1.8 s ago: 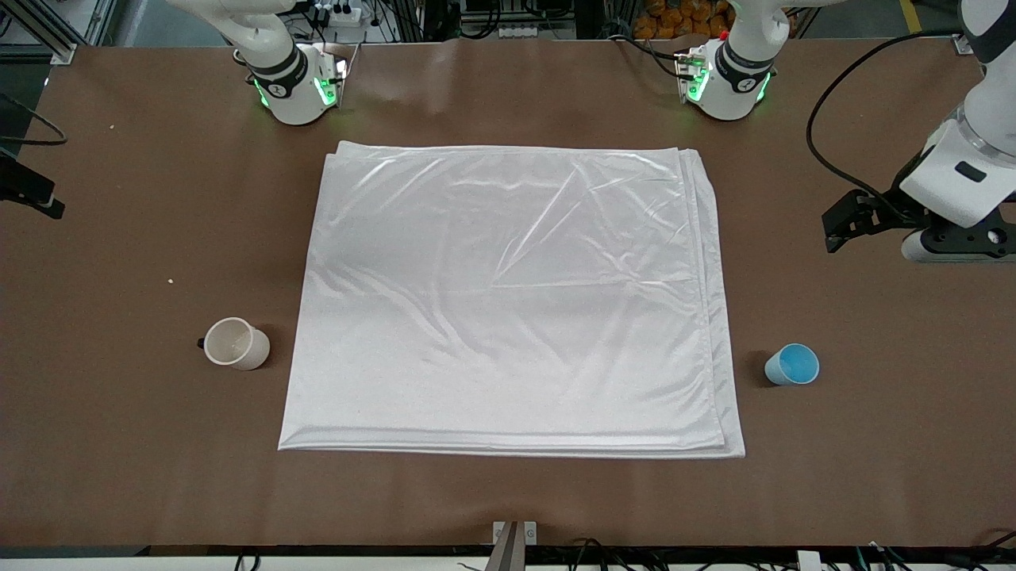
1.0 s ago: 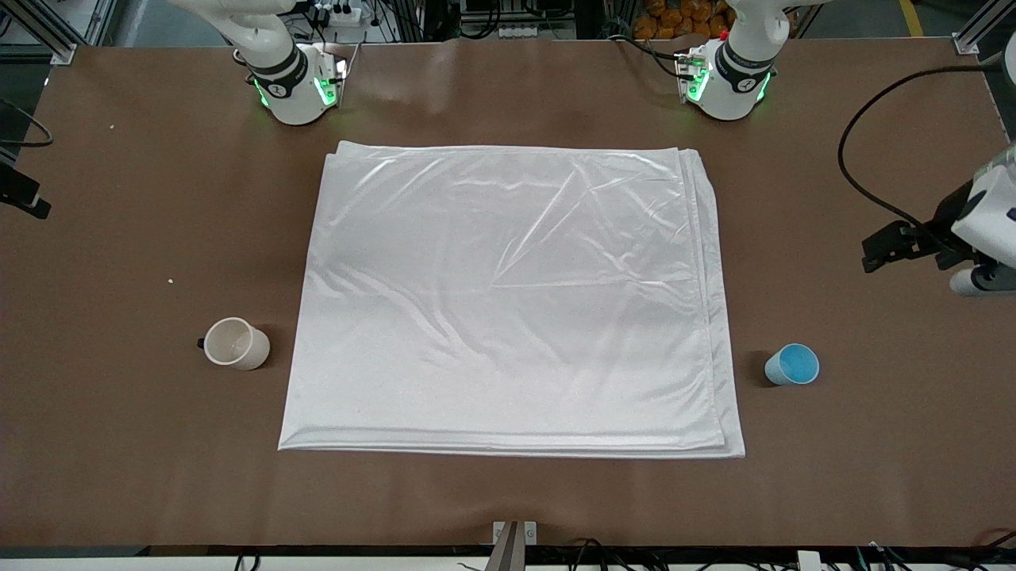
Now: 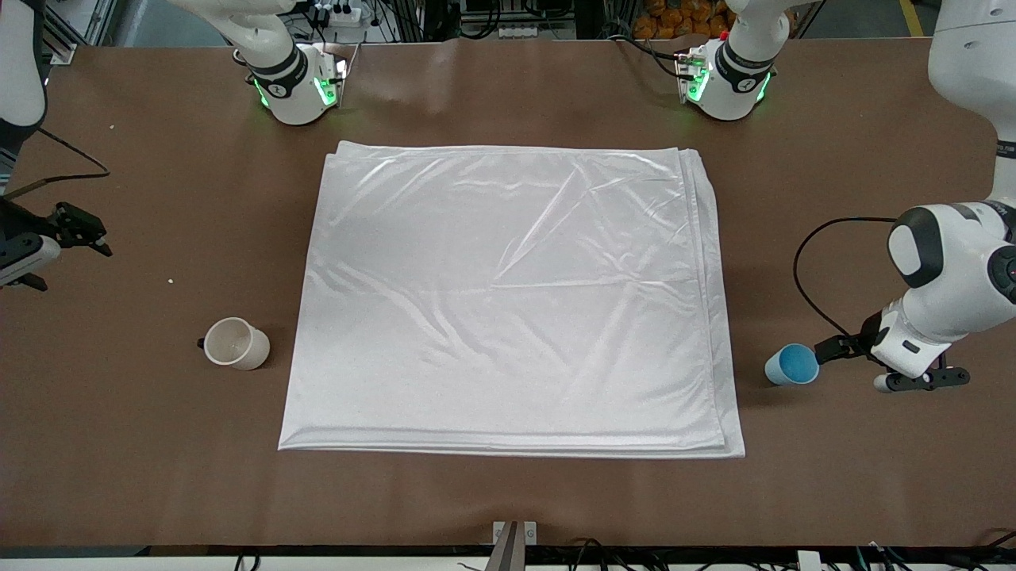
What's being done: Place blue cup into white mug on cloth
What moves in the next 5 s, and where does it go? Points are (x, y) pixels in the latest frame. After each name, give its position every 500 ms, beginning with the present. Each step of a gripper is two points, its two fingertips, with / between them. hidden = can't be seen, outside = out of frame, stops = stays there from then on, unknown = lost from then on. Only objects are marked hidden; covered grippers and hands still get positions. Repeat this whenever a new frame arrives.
white mug: (237, 344) (237, 344) (237, 344) (237, 344) (237, 344) (237, 344) (237, 344) (238, 346) (270, 342) (345, 324) (421, 307)
blue cup: (792, 365) (792, 365) (792, 365) (792, 367) (805, 365) (818, 358) (819, 337) (792, 305) (753, 285) (734, 282) (716, 280)
robot's left gripper: (820, 360)/(865, 355) (795, 363)/(838, 359) (787, 367)/(819, 364) (801, 371)/(803, 371) (818, 377)/(820, 377) (828, 366)/(831, 366) (835, 347)/(838, 348) (812, 317)/(814, 318) (756, 290)/(759, 290) (728, 282)/(731, 282) (721, 288)/(724, 288)
robot's right gripper: (46, 283)/(106, 252) (84, 317)/(124, 273) (125, 341)/(148, 294) (156, 355)/(168, 310) (192, 357)/(201, 314) (192, 357)/(200, 316) (201, 357)/(207, 323) (203, 350)/(205, 342) (224, 356)/(226, 347) (310, 342)/(310, 333) (393, 314)/(393, 305)

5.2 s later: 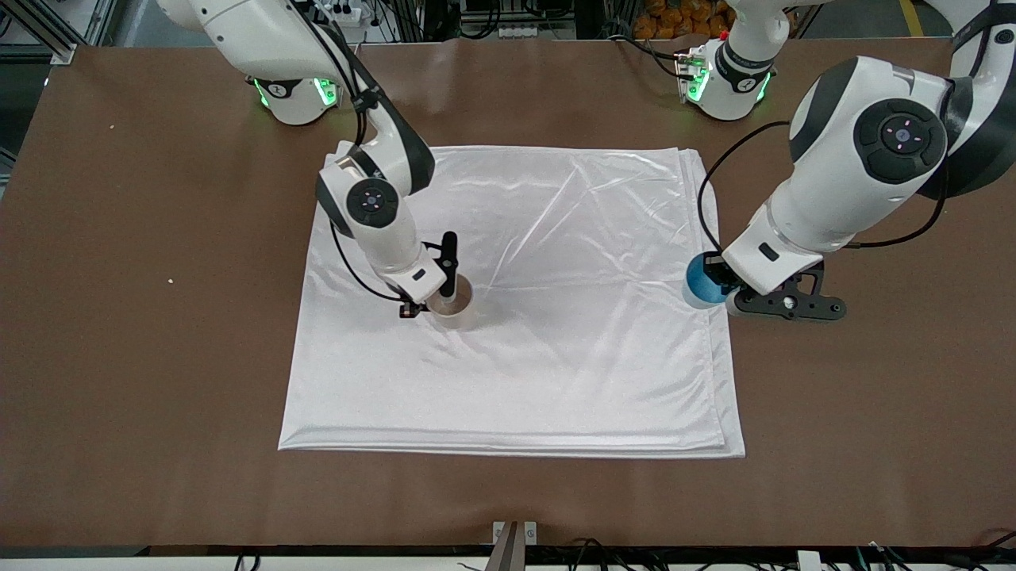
white mug: (451, 300) (471, 303) (481, 305) stops
blue cup: (708, 279) (671, 272) (627, 263) (579, 263) (508, 265) (494, 278) (481, 292) (479, 303) stops
robot's left gripper: (724, 289)/(727, 289) (718, 288)/(721, 289) (646, 270)/(649, 270) (598, 266)/(600, 265) (527, 266)/(529, 266) (498, 275)/(500, 274) (501, 285)/(503, 285) (487, 291)/(508, 287) (493, 296)/(542, 290) (601, 296)/(659, 290) (707, 285)/(770, 281)
robot's right gripper: (417, 307)/(417, 298) (437, 315)/(437, 307) (449, 315)/(449, 296) (426, 326)/(430, 284) (315, 323)/(336, 275) (190, 302)/(232, 255) (115, 274)/(174, 236) (85, 231)/(152, 212) (36, 204)/(106, 199) (5, 201)/(74, 202) (16, 208)/(84, 209)

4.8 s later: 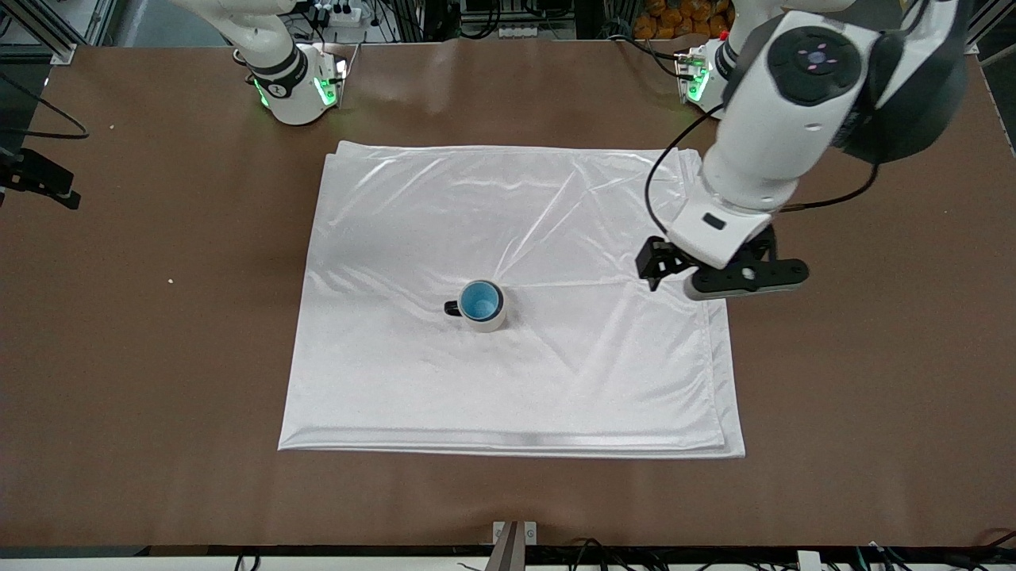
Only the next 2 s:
robot's left gripper: (653, 286)/(714, 280) (763, 284)/(828, 281) (799, 271)/(867, 270) (843, 266)/(912, 262) (864, 264)/(934, 259)
robot's right gripper: (4, 201)/(75, 203) (19, 210)/(87, 213) (25, 210)/(92, 215) (32, 210)/(99, 214) (35, 210)/(101, 214)

